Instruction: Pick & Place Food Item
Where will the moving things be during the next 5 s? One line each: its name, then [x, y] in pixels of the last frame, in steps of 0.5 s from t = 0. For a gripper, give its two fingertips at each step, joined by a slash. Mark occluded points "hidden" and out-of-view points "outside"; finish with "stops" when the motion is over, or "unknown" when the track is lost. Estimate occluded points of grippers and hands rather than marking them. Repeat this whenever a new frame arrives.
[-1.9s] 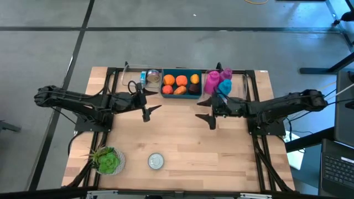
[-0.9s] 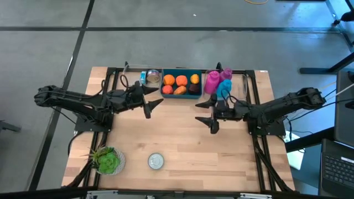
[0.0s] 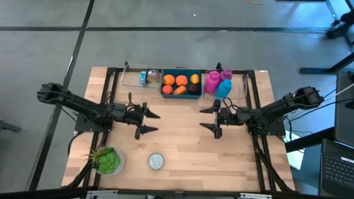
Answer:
blue-labelled tin can: [156, 161] [156, 161] [156, 161] [156, 161] [156, 161] [158, 158] [160, 149] [164, 134] [164, 129] stops
robot's left gripper: [161, 118]/[159, 128] [159, 137]/[157, 148] [156, 153]/[153, 164] [153, 159]/[149, 169] [153, 163]/[150, 169] [154, 160]/[152, 165] [159, 145]/[158, 151] [164, 126]/[164, 132] [167, 116]/[167, 121] [161, 111]/[161, 117] [157, 114]/[157, 125]
robot's right gripper: [200, 124]/[200, 112] [187, 127]/[187, 116] [182, 132]/[182, 121] stops

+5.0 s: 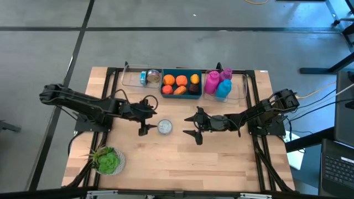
blue-labelled tin can: [165, 127] [165, 127] [165, 127] [165, 127] [165, 127] [165, 127] [165, 127] [165, 127] [167, 127] [171, 128] [172, 127]
robot's left gripper: [157, 114]/[157, 125] [156, 114]/[156, 128] [152, 118]/[152, 132] [157, 121]/[155, 136] [153, 118]/[153, 132] [151, 118]/[152, 132] [155, 121]/[155, 135] [159, 123]/[160, 137] [164, 124]/[165, 137] [170, 124]/[170, 137] [171, 124]/[172, 137]

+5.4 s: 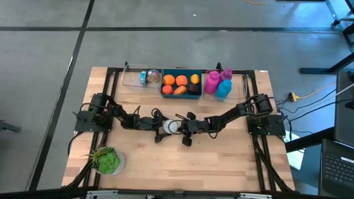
blue-labelled tin can: [171, 127] [171, 127] [171, 127] [165, 122] [160, 116] [159, 114] [164, 114] stops
robot's left gripper: [171, 124]/[171, 137] [171, 123]/[171, 136] [171, 123]/[171, 135] [169, 118]/[169, 131] [159, 108]/[160, 121] [160, 108]/[161, 120] [164, 108]/[165, 120] [166, 108]/[166, 120] [166, 109]/[166, 121] stops
robot's right gripper: [178, 130]/[178, 129] [178, 130]/[178, 129] [178, 130]/[178, 129] [175, 134]/[176, 129] [174, 128]/[176, 117] [170, 120]/[171, 111] [169, 117]/[168, 110] [169, 117]/[168, 111] stops

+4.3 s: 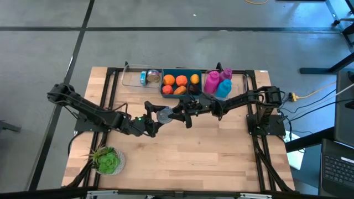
robot's left gripper: [165, 108]/[166, 121] [165, 112]/[165, 125] [166, 110]/[166, 123] [166, 109]/[166, 122] [161, 109]/[163, 122] [153, 110]/[156, 127] [151, 113]/[154, 130] [151, 108]/[155, 125] [157, 109]/[160, 125] [162, 108]/[164, 124] [162, 108]/[164, 121]

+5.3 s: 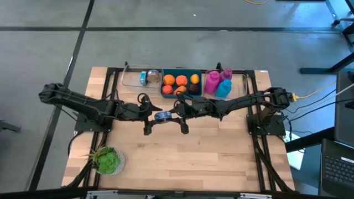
blue-labelled tin can: [163, 117] [163, 116] [164, 115] [153, 105] [142, 93] [138, 87] [137, 80] [136, 75] [136, 72] hidden hidden
robot's left gripper: [162, 110]/[164, 120] [163, 113]/[163, 117] [163, 113]/[163, 117] [157, 108]/[158, 113] [141, 92]/[143, 97] [138, 87]/[141, 90] [137, 82]/[140, 84] [134, 74]/[137, 75] [136, 71]/[140, 72] [134, 70]/[138, 71] [132, 74]/[136, 74]
robot's right gripper: [167, 120]/[166, 115] [167, 120]/[166, 114] [166, 123]/[166, 112] [170, 113]/[172, 99] [191, 101]/[197, 88] [198, 106]/[203, 96] [199, 112]/[203, 102] [199, 114]/[203, 103] stops

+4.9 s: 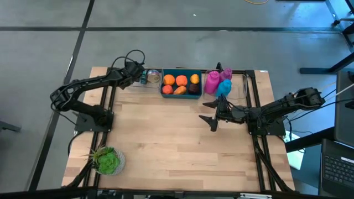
robot's left gripper: [132, 73]/[136, 74] [135, 78]/[139, 78] [135, 77]/[140, 78] [136, 76]/[143, 77] [136, 69]/[144, 71] [149, 73]/[150, 74] [150, 85]/[150, 85] [146, 91]/[146, 91] [146, 95]/[146, 95] [145, 97]/[145, 97] [141, 97]/[141, 97]
robot's right gripper: [199, 116]/[203, 104] [199, 115]/[203, 104] [199, 115]/[203, 104] [199, 115]/[203, 104] [199, 114]/[203, 103] [207, 105]/[209, 98] [226, 100]/[226, 100] [237, 96]/[237, 96] [229, 100]/[229, 100] [224, 103]/[224, 103] [224, 104]/[224, 104]

